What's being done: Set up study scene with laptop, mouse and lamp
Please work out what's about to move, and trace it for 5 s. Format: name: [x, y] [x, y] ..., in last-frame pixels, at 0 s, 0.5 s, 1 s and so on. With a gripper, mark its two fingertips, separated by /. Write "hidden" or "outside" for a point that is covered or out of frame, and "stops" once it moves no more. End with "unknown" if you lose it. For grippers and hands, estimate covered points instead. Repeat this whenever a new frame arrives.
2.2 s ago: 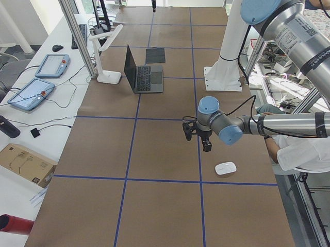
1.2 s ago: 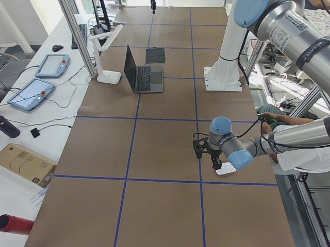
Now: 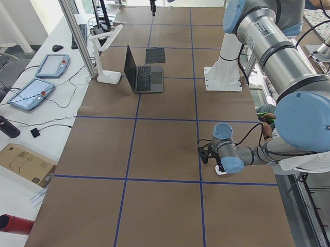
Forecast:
white computer mouse: [226, 168] [226, 168] [226, 168] [226, 168] [226, 167] [225, 165] [223, 153] [211, 132] [194, 108] [179, 85] [169, 67]
robot's left gripper: [220, 170]/[213, 156] [223, 172]/[216, 159] [226, 175]/[219, 161] [228, 175]/[222, 161] [228, 174]/[223, 162] [228, 170]/[224, 161] [226, 157]/[223, 148] [215, 136]/[213, 128] [194, 113]/[193, 105] [179, 89]/[179, 82] [168, 70]/[169, 64]
robot's right gripper: [154, 16]/[152, 11] [154, 16]/[152, 11] [154, 16]/[152, 10] [154, 15]/[152, 10] [154, 16]/[152, 10] [154, 16]/[152, 11] [154, 18]/[153, 13] [155, 20]/[154, 15] [155, 21]/[153, 16] stops

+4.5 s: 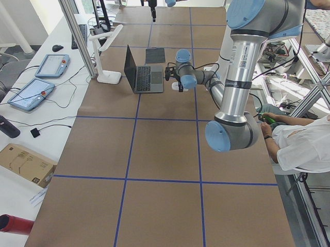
white computer mouse: [179, 86] [169, 69] [160, 53] [158, 51] [158, 52] [158, 53] [158, 54] [158, 55] [157, 56] hidden hidden
robot's left gripper: [180, 91]/[180, 84] [169, 72]/[169, 66] [160, 57]/[161, 52] [157, 55]/[158, 51] [158, 56]/[159, 52] [158, 57]/[159, 53] [158, 57]/[159, 53] [158, 58]/[159, 53] [158, 58]/[158, 52] [155, 53]/[155, 48] [152, 60]/[153, 54]

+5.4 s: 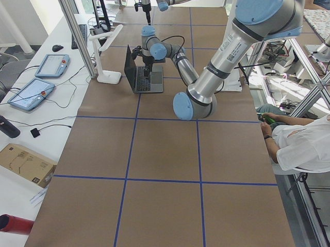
robot's left gripper: [147, 80]/[150, 73] [141, 109]/[147, 98] [136, 139]/[144, 126] [138, 150]/[146, 136] [140, 152]/[147, 138] [140, 153]/[148, 139] [141, 156]/[148, 141] [144, 165]/[151, 149] [147, 169]/[153, 153] stops
robot's right gripper: [150, 26]/[149, 21] [150, 25]/[149, 20] [150, 23]/[149, 18] [152, 19]/[152, 14] [154, 18]/[153, 14] [155, 18]/[154, 13] [158, 15]/[158, 10] stops

